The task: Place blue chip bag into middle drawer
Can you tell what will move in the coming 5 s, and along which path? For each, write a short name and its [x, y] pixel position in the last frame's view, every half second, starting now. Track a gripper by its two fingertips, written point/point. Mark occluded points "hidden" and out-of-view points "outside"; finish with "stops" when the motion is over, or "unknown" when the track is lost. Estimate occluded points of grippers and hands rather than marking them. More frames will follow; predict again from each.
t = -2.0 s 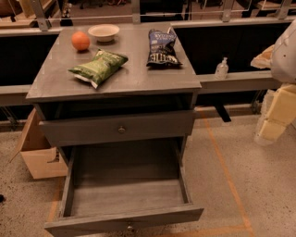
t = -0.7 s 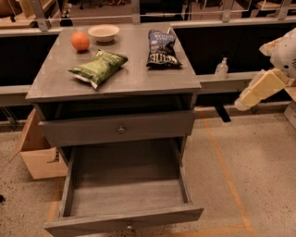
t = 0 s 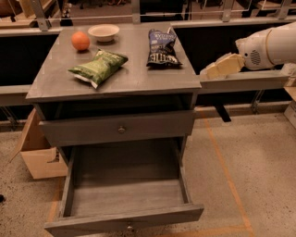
blue chip bag: [163, 48] [163, 48] [163, 48] [163, 48] [163, 48] [164, 47] [165, 46] [166, 47] [166, 51] [164, 55] [160, 62]
robot gripper with yellow fingers: [204, 76]/[202, 73] [201, 75]/[199, 71] [182, 68]/[180, 65] [161, 62]/[161, 58] [146, 59]/[147, 56] [149, 57]/[154, 51] [152, 55]/[160, 47] [158, 56]/[165, 49] [163, 60]/[171, 53] [162, 64]/[170, 55] [159, 69]/[167, 61]

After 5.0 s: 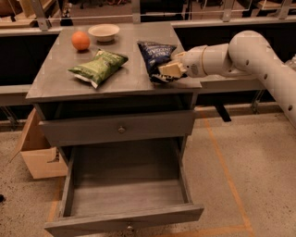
blue chip bag: [160, 62] [152, 81] [144, 108] [142, 115] [135, 136] [130, 147] [126, 158] [124, 165] [123, 172] [119, 176] [119, 178]
robot gripper with yellow fingers: [159, 69]/[167, 61] [153, 89]/[163, 78] [149, 118]/[159, 103] [147, 125]/[157, 110] [142, 146]/[149, 131] [137, 157]/[142, 142] [132, 167]/[136, 152] [131, 173]/[134, 159] [128, 180]/[130, 166] [124, 184]/[126, 170] [123, 189]/[125, 169]

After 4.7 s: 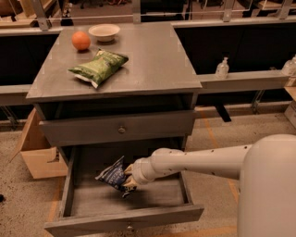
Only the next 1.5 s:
robot gripper with yellow fingers: [123, 185]/[125, 172] [123, 190]/[125, 168] [124, 195]/[126, 163] [124, 199]/[126, 161]

